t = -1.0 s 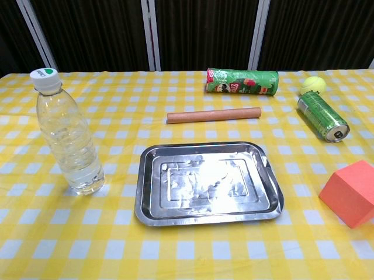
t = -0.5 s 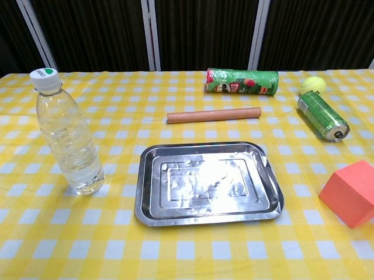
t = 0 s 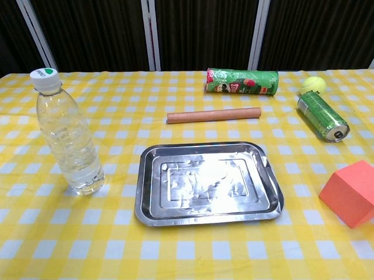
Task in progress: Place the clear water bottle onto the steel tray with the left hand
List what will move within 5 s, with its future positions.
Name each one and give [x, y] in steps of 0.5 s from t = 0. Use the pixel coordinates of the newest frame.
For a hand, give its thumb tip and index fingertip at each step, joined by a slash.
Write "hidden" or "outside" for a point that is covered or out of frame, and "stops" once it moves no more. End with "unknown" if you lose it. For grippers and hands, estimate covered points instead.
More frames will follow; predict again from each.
clear water bottle: [68, 136] [68, 136] [68, 136] [68, 136] [66, 137] [67, 120] [92, 86] [148, 81] [183, 29] [143, 93] [171, 64]
left robot hand: outside outside [34, 166]/[53, 103] [63, 168]/[76, 112] [84, 160]/[92, 134] [88, 144]/[96, 118] [111, 111]/[117, 89] [167, 107]/[169, 86] [206, 33]/[208, 13] [160, 118]/[163, 97] [192, 97]/[194, 73]

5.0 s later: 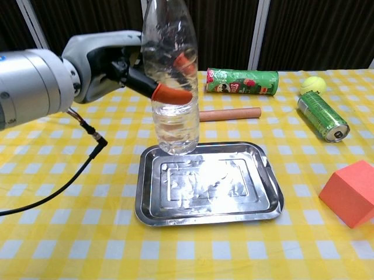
clear water bottle: [171, 64] [169, 37] [161, 63] [241, 106] [151, 86] [100, 81] [175, 104] [194, 130] [196, 132] stops
left robot hand: [192, 97]/[194, 73] [194, 60]/[197, 36] [182, 93]/[185, 69] [262, 140]/[259, 110] [173, 117]/[176, 90] [122, 111]/[128, 85] [194, 132]/[194, 106] [211, 152]/[209, 129] [210, 159]/[211, 126] [188, 160]/[193, 107] [113, 119]/[123, 64]

